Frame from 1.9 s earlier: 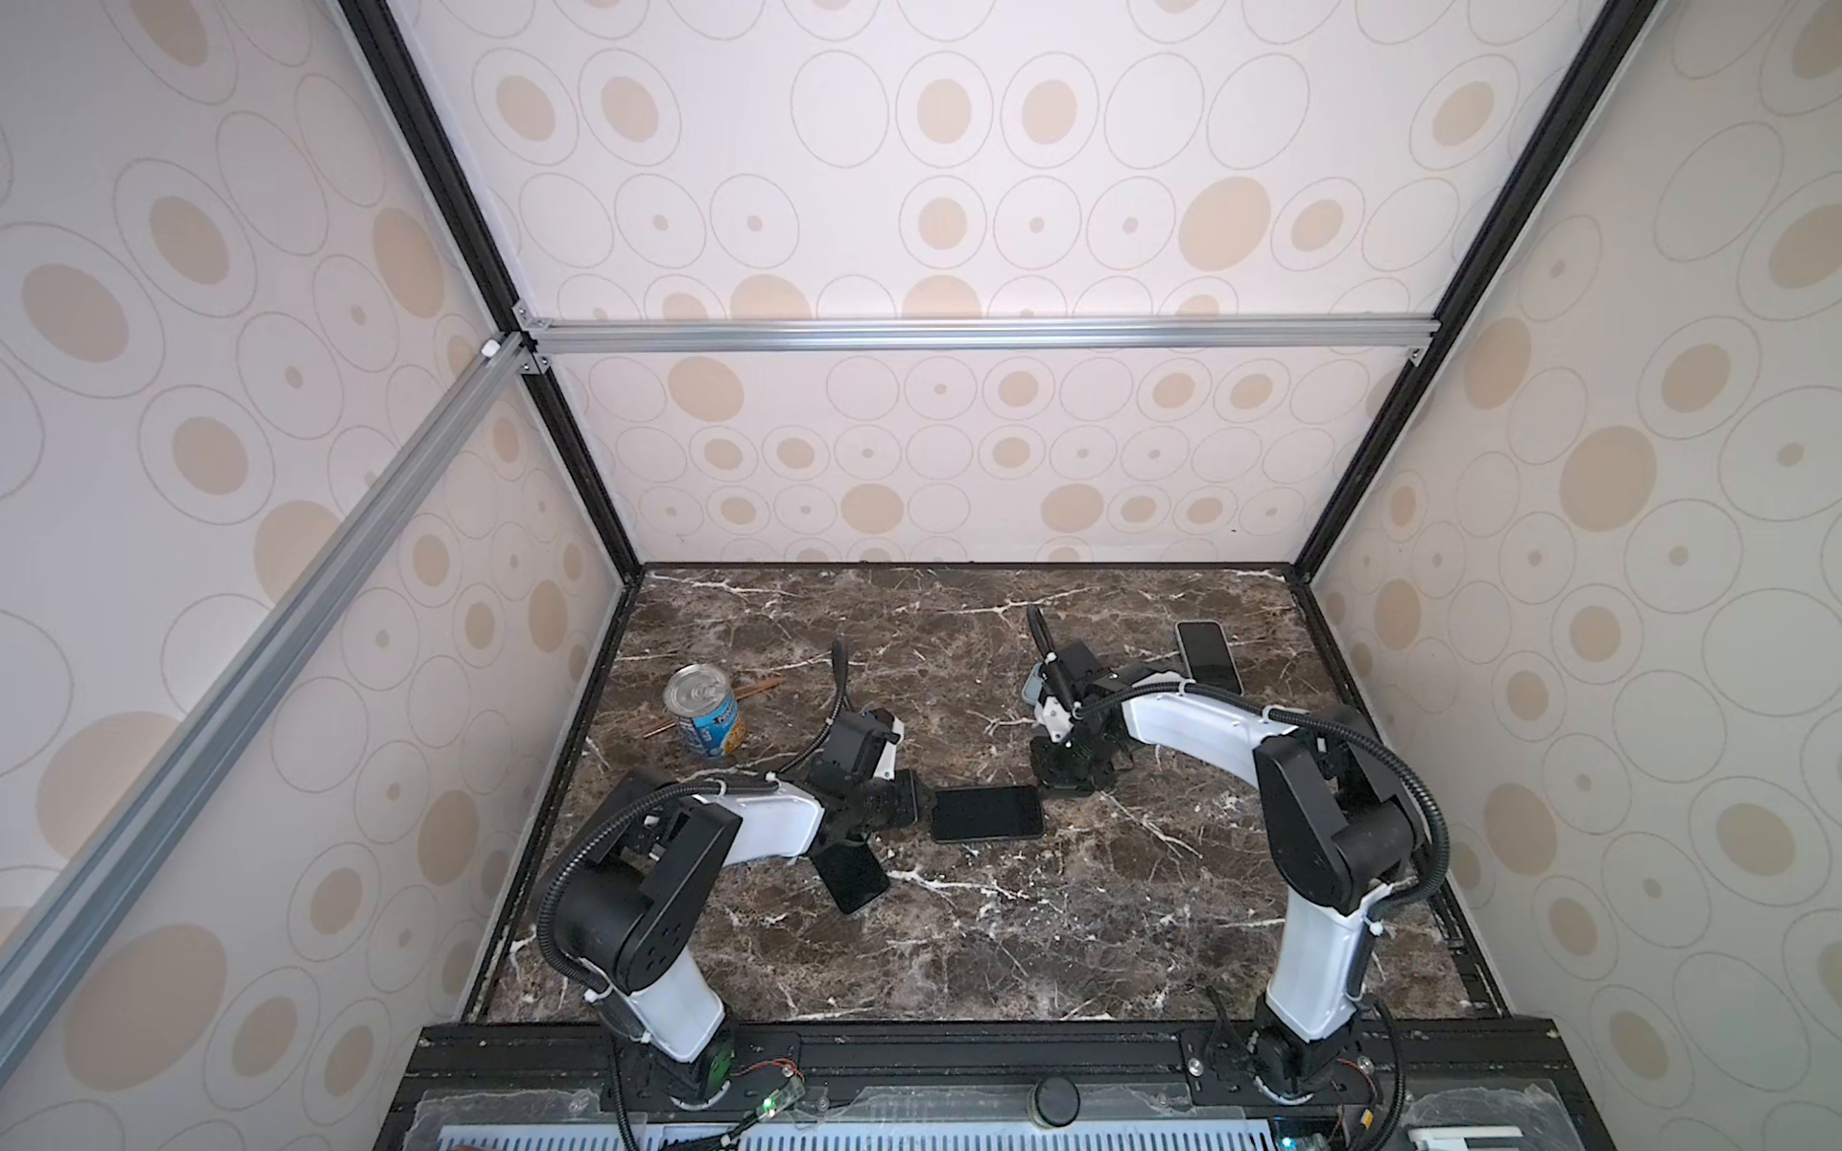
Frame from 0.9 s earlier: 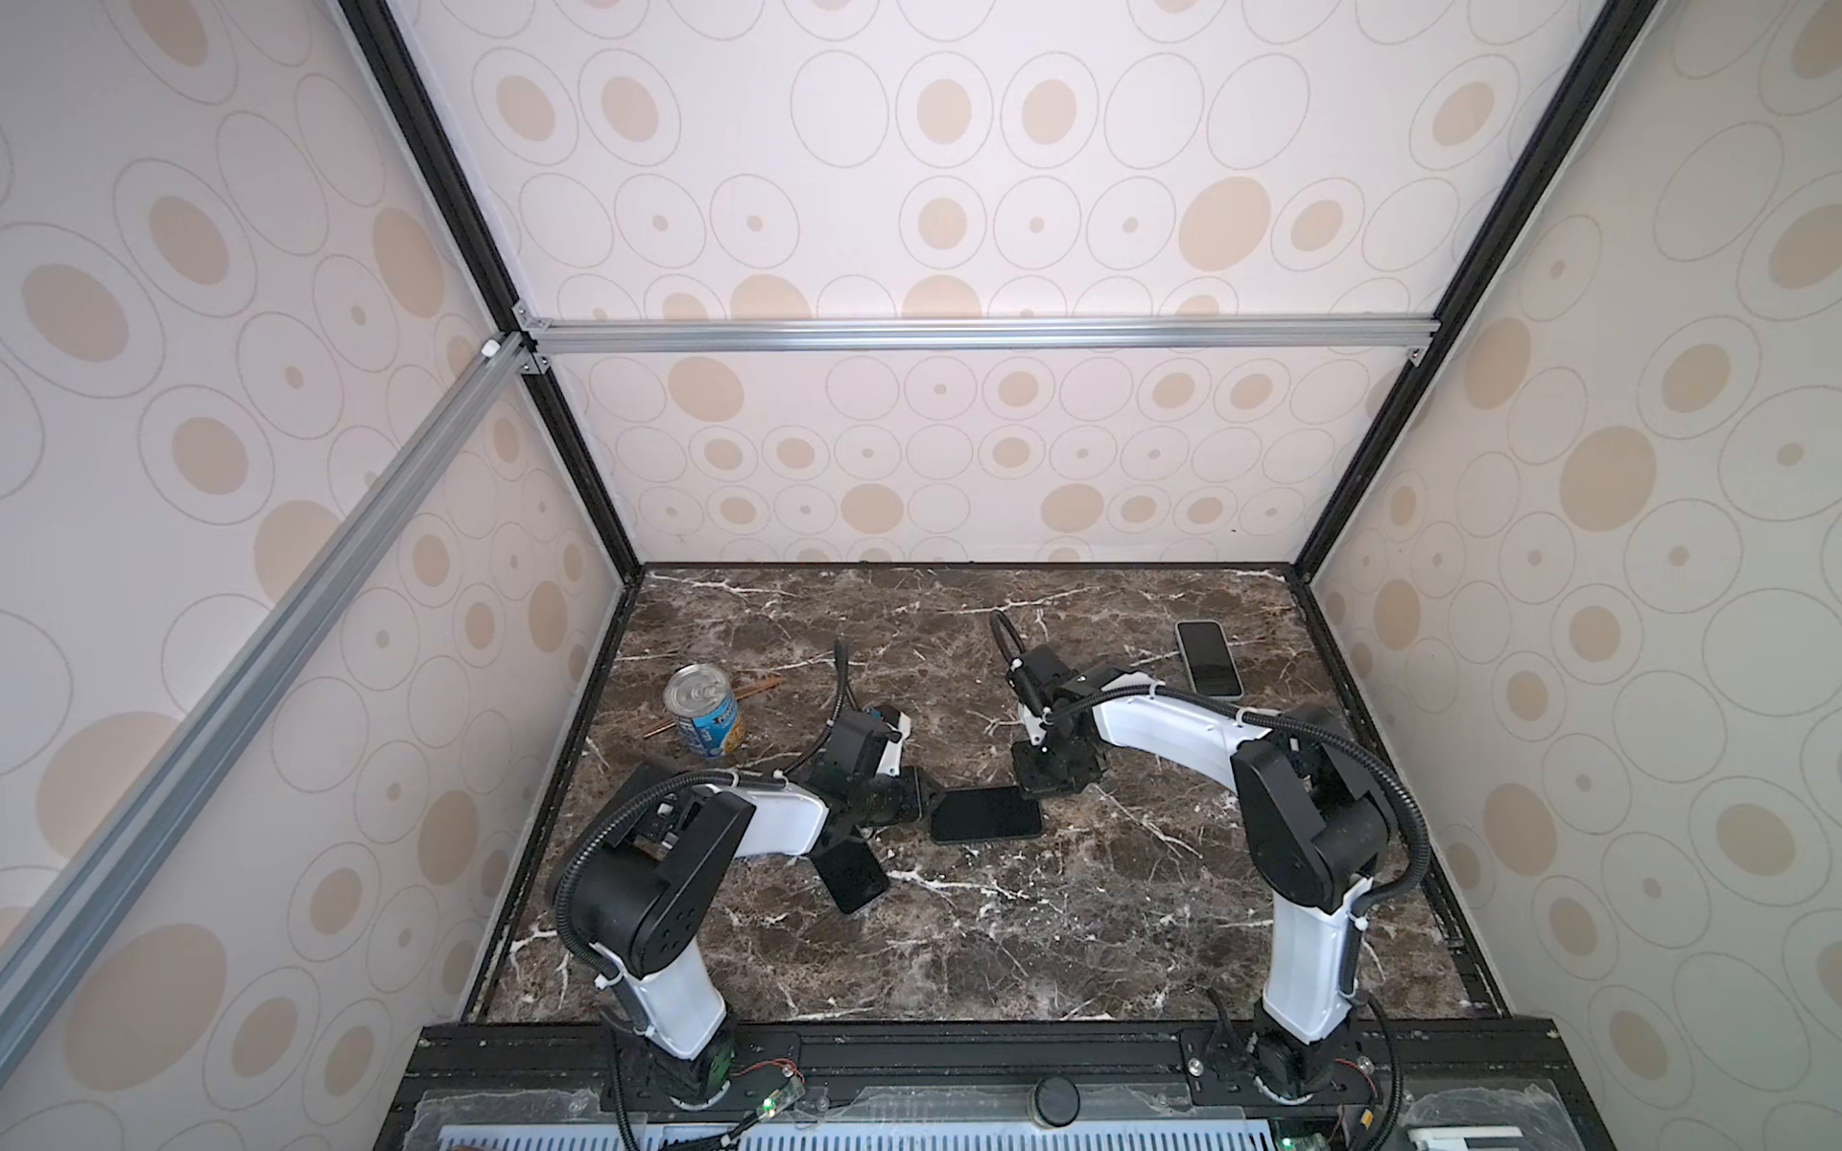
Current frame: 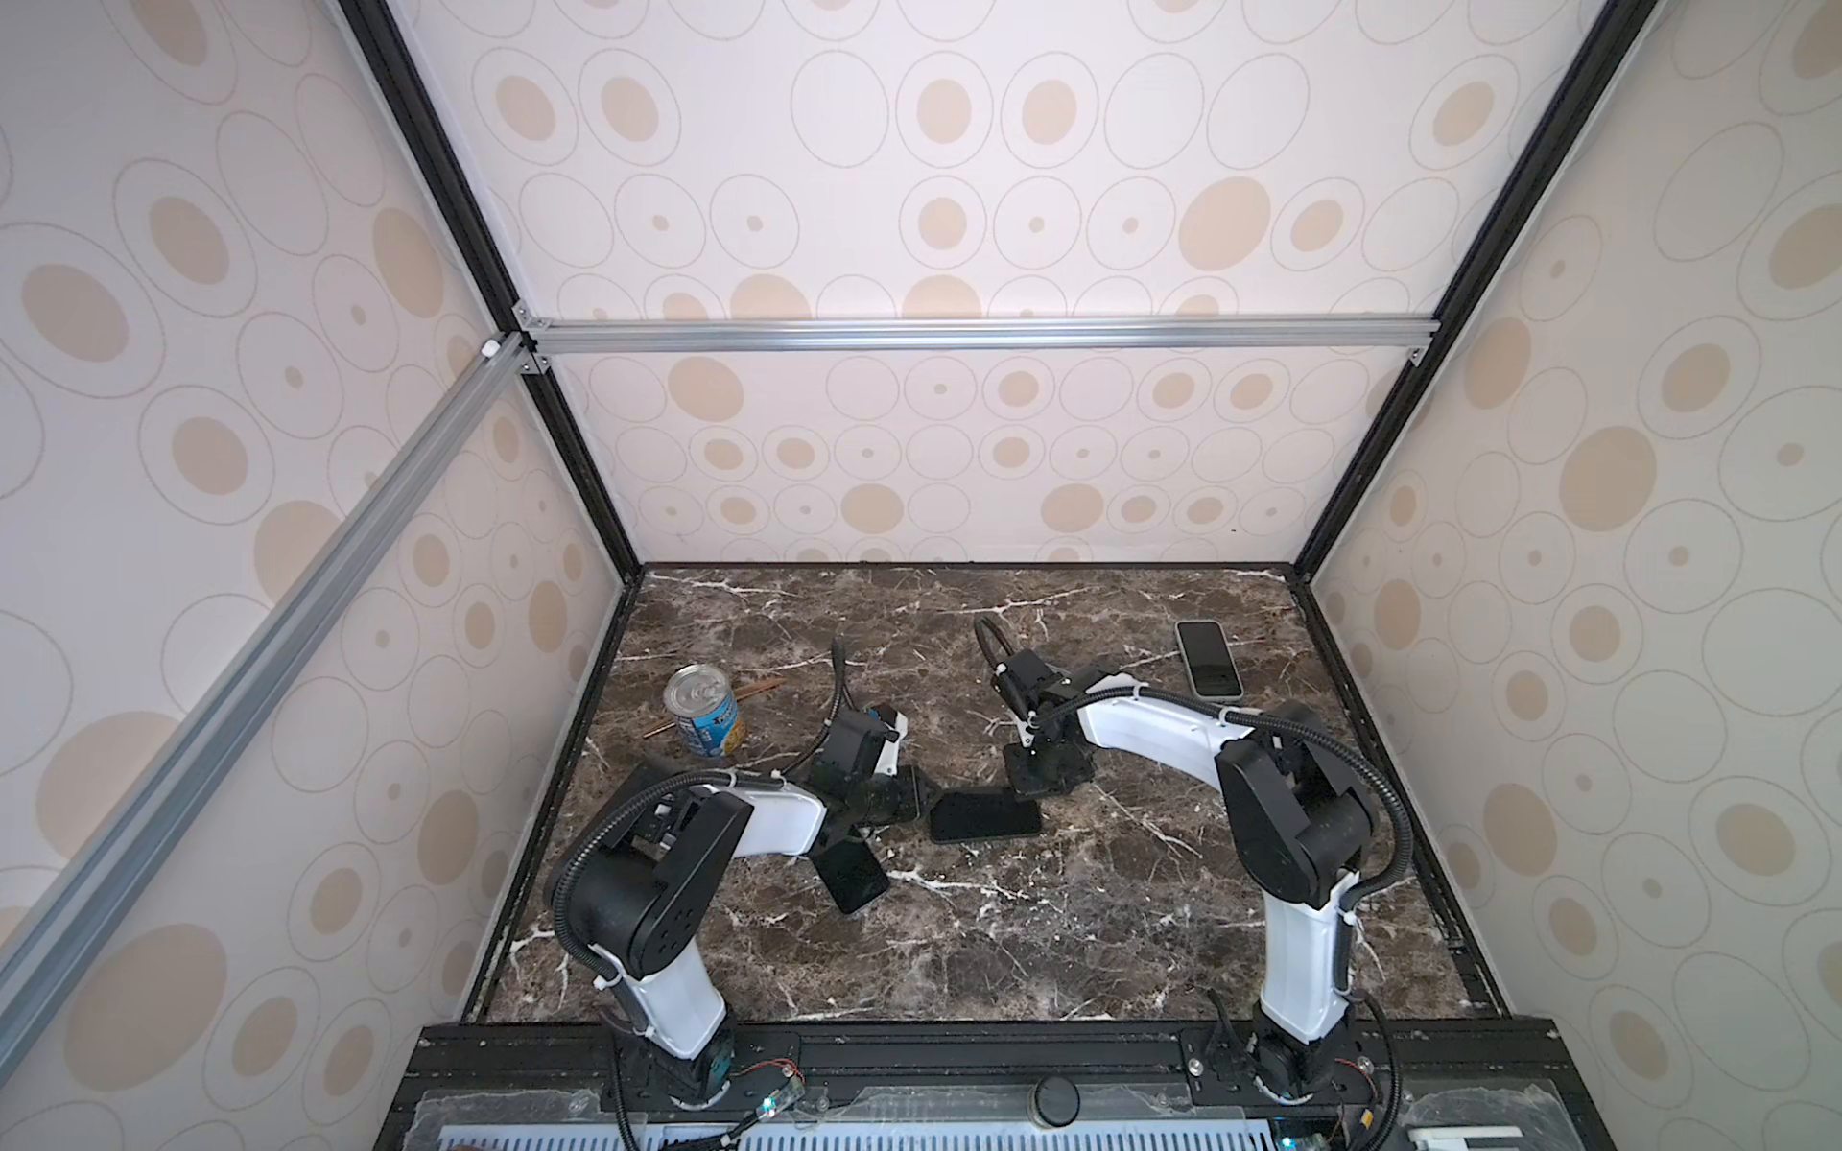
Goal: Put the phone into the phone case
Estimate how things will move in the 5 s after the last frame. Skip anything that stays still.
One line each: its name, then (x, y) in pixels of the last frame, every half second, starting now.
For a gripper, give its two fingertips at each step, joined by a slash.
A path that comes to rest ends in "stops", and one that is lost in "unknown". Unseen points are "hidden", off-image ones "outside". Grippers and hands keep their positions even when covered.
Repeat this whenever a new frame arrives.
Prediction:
phone in black case: (984, 811) (984, 811) (984, 811) (984, 811) (984, 811) (984, 811) (982, 804) (979, 771) (976, 728) stops
robot's left gripper: (927, 791)/(938, 789) (871, 694)/(890, 694) (802, 725)/(843, 738) (793, 742)/(840, 763) (771, 743)/(826, 762) (765, 744)/(822, 762) (766, 745)/(822, 764) (753, 741)/(812, 757) stops
robot's right gripper: (1034, 803)/(1034, 803) (1003, 768)/(1009, 766) (972, 709)/(992, 689) (975, 790)/(984, 743) (981, 834)/(982, 768) (982, 844)/(979, 780) (992, 842)/(987, 782) (955, 769)/(973, 722) (922, 696)/(961, 673) (939, 713)/(987, 689) (969, 759)/(1016, 731)

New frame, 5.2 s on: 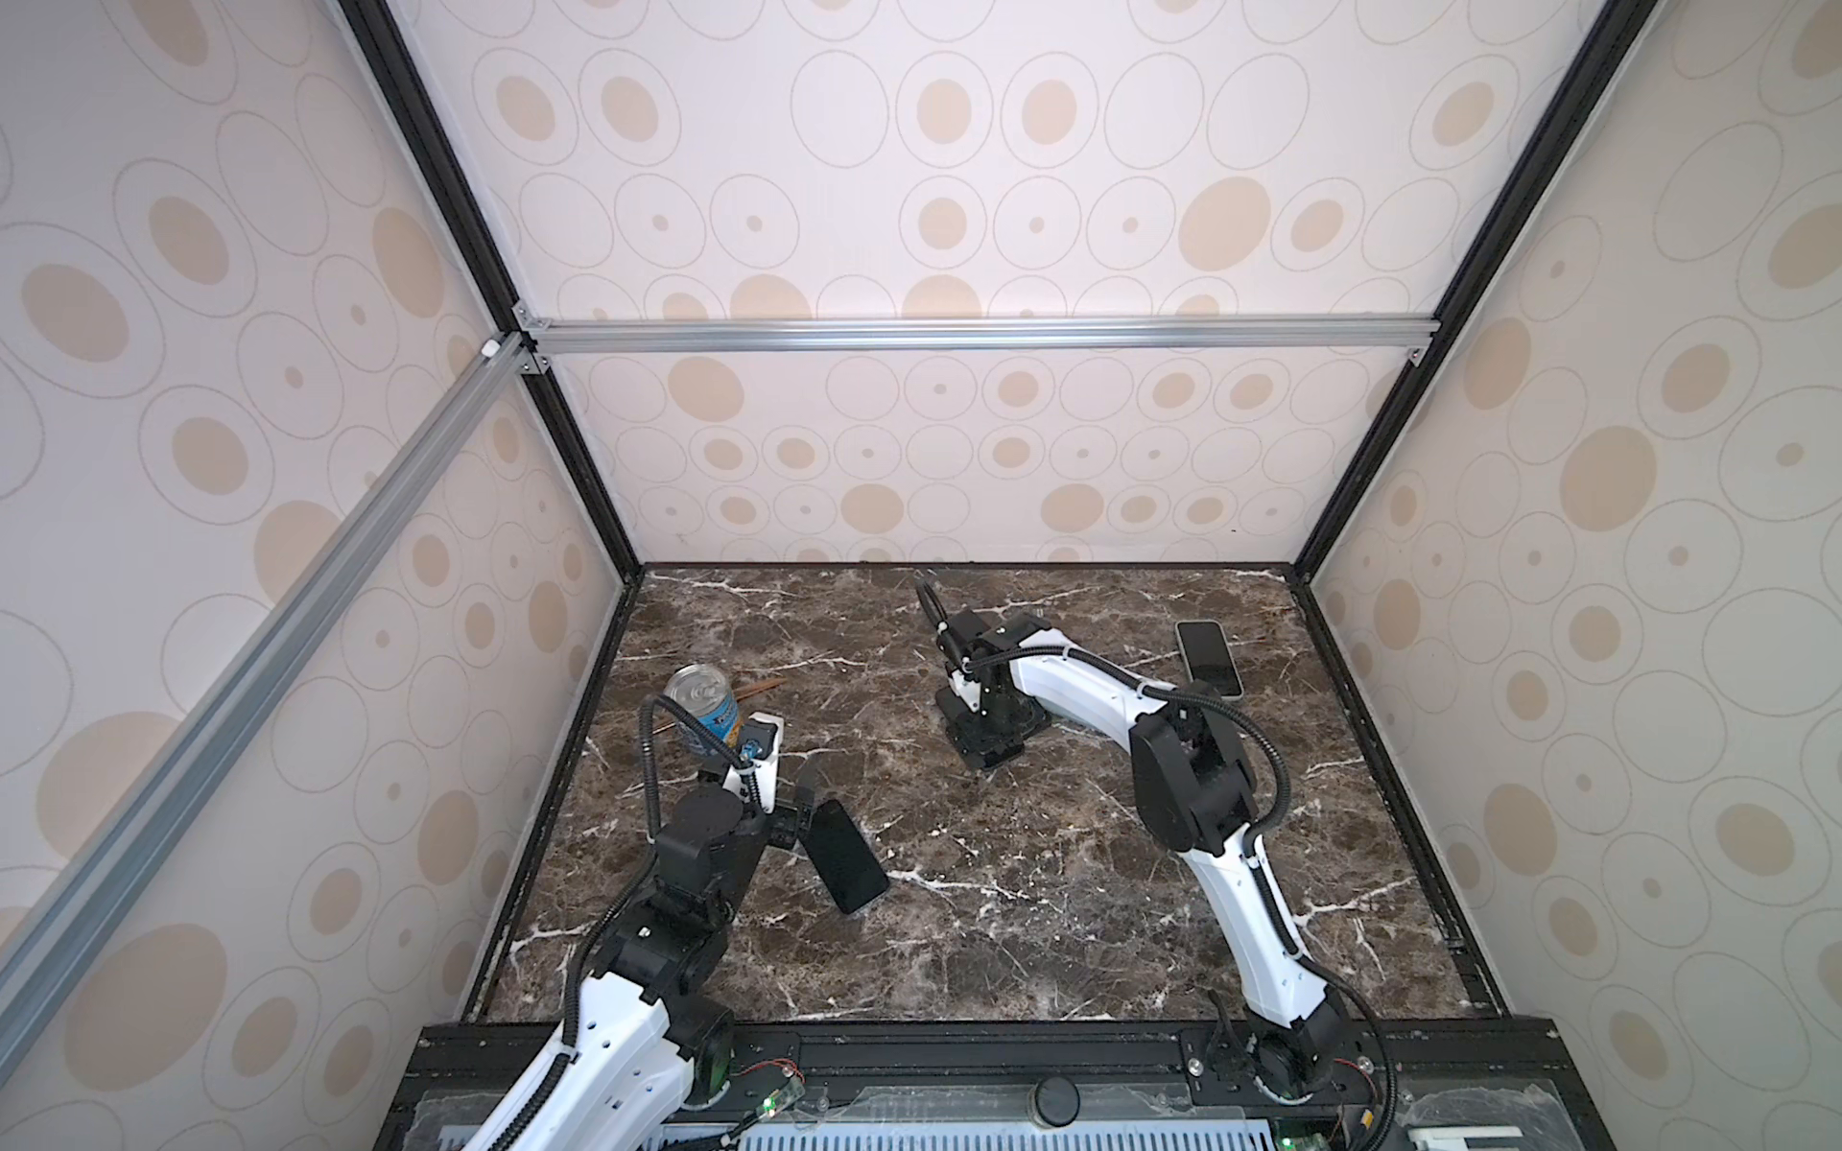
phone in black case: (976, 728) (966, 712) (944, 674) (932, 656) stops
light blue phone case: (1074, 696) (1074, 696) (1074, 696) (1074, 696) (1074, 696) (1074, 696) (1074, 696) (1076, 699) (1076, 699) (1036, 769) (1023, 806)
robot's left gripper: (749, 740)/(808, 755) (749, 740)/(808, 755) (748, 740)/(808, 754) (747, 740)/(807, 755) (799, 733)/(850, 753) (873, 692)/(918, 715) (866, 693)/(912, 715) (863, 694)/(910, 716) (863, 698)/(909, 720) (855, 693)/(903, 714) (835, 681)/(887, 701)
robot's right gripper: (971, 766)/(1018, 739) (967, 756)/(1008, 736) (928, 701)/(969, 687) (910, 680)/(965, 664) (1032, 640)/(1079, 635) (1048, 698)/(1088, 698) (1034, 712)/(1072, 712) (1021, 710)/(1057, 707) (1003, 707)/(1038, 703) (957, 780)/(988, 772) (937, 875)/(962, 855)

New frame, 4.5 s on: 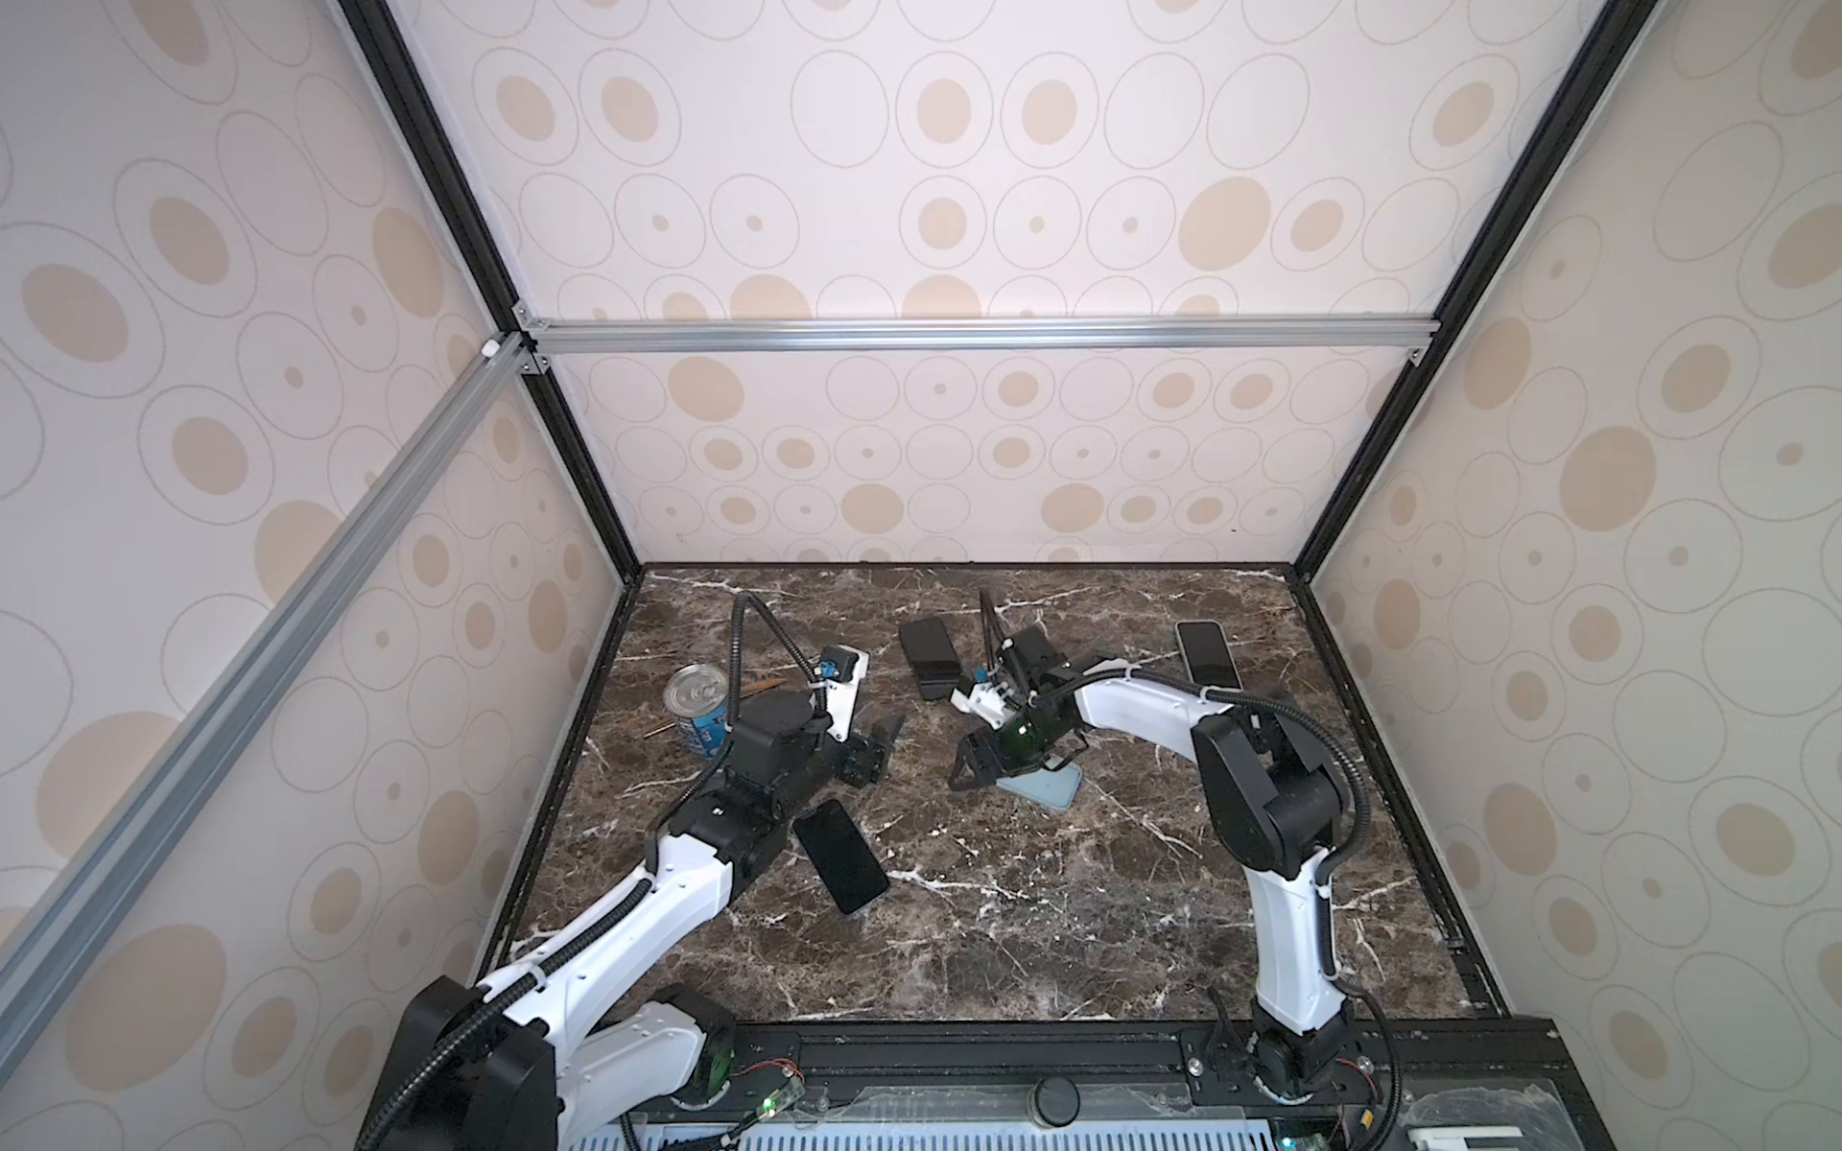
light blue phone case: (1033, 774) (1023, 808) (1013, 840) hidden hidden hidden hidden hidden hidden (1013, 840) (1013, 840)
black phone with bluish edge: (840, 855) (840, 855) (840, 855) (840, 855) (840, 855) (841, 855) (847, 854) (882, 848) (886, 836) (907, 790) (907, 773)
robot's left gripper: (854, 692)/(902, 713) (834, 681)/(886, 701) (816, 679)/(870, 697) (709, 697)/(773, 696) (680, 716)/(747, 710) (668, 717)/(736, 710) (677, 717)/(743, 711) (718, 702)/(781, 699) (756, 698)/(816, 696) (820, 721)/(866, 719) (872, 737)/(892, 736)
robot's right gripper: (953, 787)/(984, 778) (939, 878)/(965, 858) (941, 886)/(973, 855) (846, 869)/(901, 833) (813, 872)/(872, 835) (818, 887)/(870, 850) (832, 882)/(873, 852) (883, 891)/(921, 858) (880, 871)/(919, 839) (896, 829)/(936, 798) (900, 811)/(939, 776)

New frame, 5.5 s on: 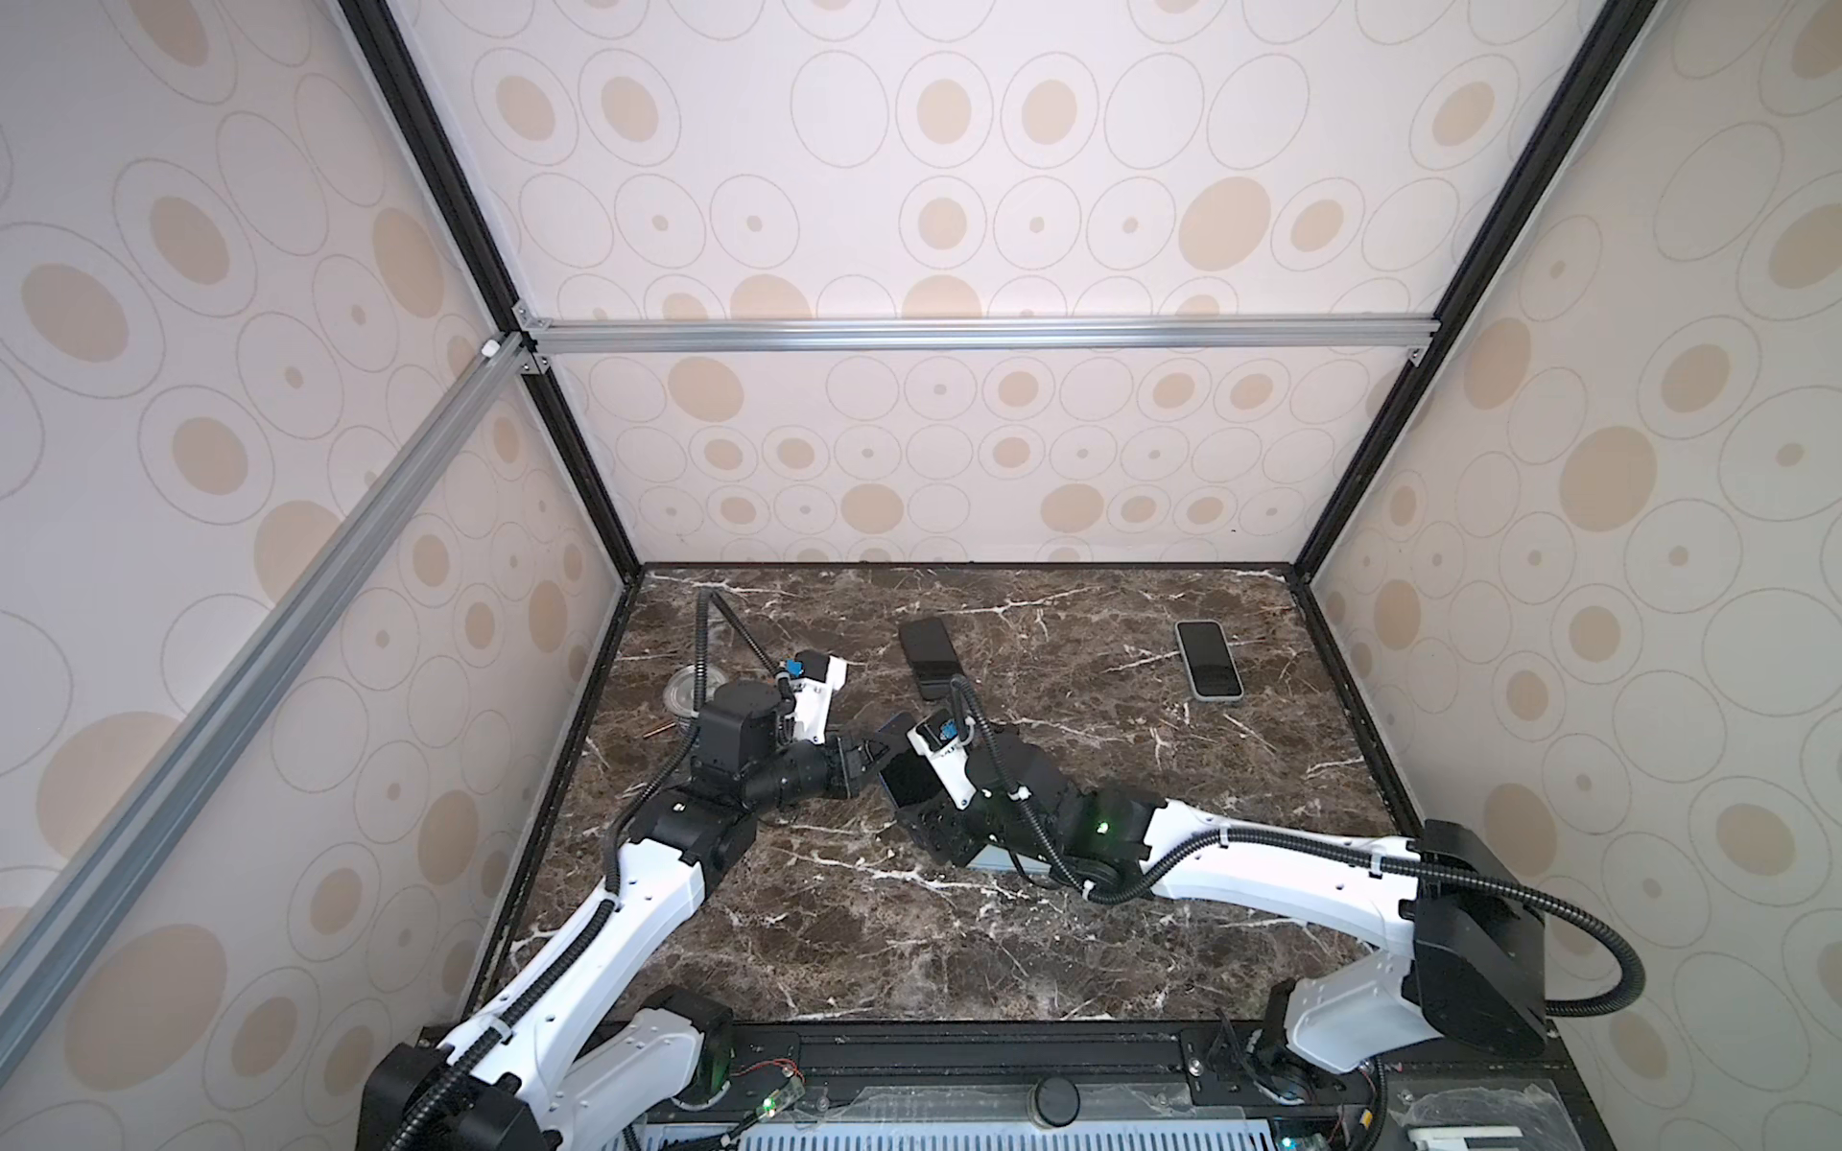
black phone with bluish edge: (910, 768) (878, 676) (884, 624) (858, 636) (915, 647) (1088, 748) (1053, 826) (1022, 820) (1017, 824) stops
robot's left gripper: (892, 739)/(895, 739) (845, 658)/(848, 658) (824, 610)/(824, 612) (798, 624)/(797, 627) (773, 620)/(789, 649) (866, 696)/(896, 697) (930, 777)/(958, 776) (938, 802)/(963, 798) (949, 832)/(971, 827) (951, 846)/(971, 840) (950, 848)/(970, 843)
robot's right gripper: (901, 811)/(939, 776) (939, 712)/(994, 668) (961, 656)/(976, 622) (920, 637)/(920, 634) (966, 648)/(967, 646) (1106, 735)/(1109, 734) (1069, 814)/(1072, 814) (1041, 807)/(1044, 808) (1035, 810)/(1037, 812) stops

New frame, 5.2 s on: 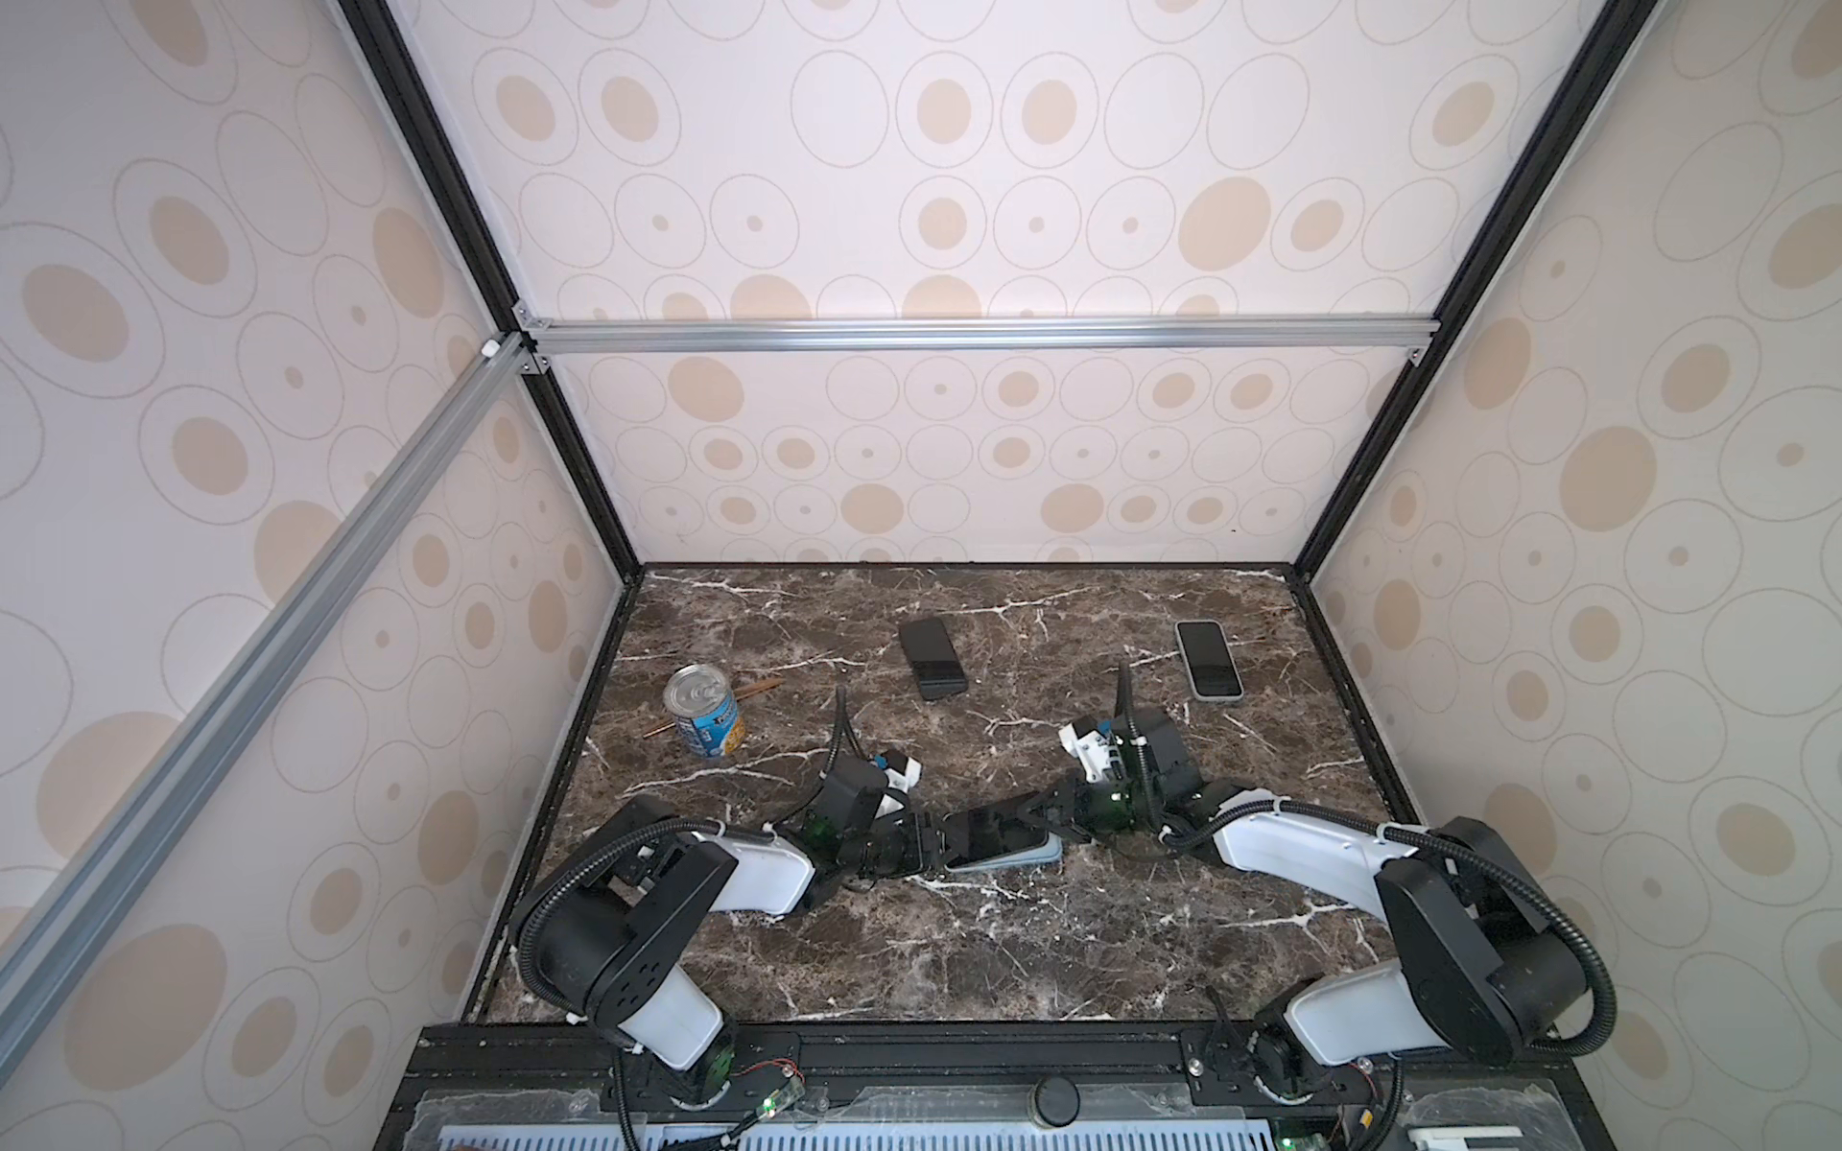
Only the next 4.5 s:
robot's right gripper: (1021, 816)/(1023, 817) (1023, 820)/(1030, 822) (1031, 818)/(1054, 825) (1059, 817)/(1077, 821) (1054, 845)/(1065, 847) (1049, 849)/(1052, 850) stops

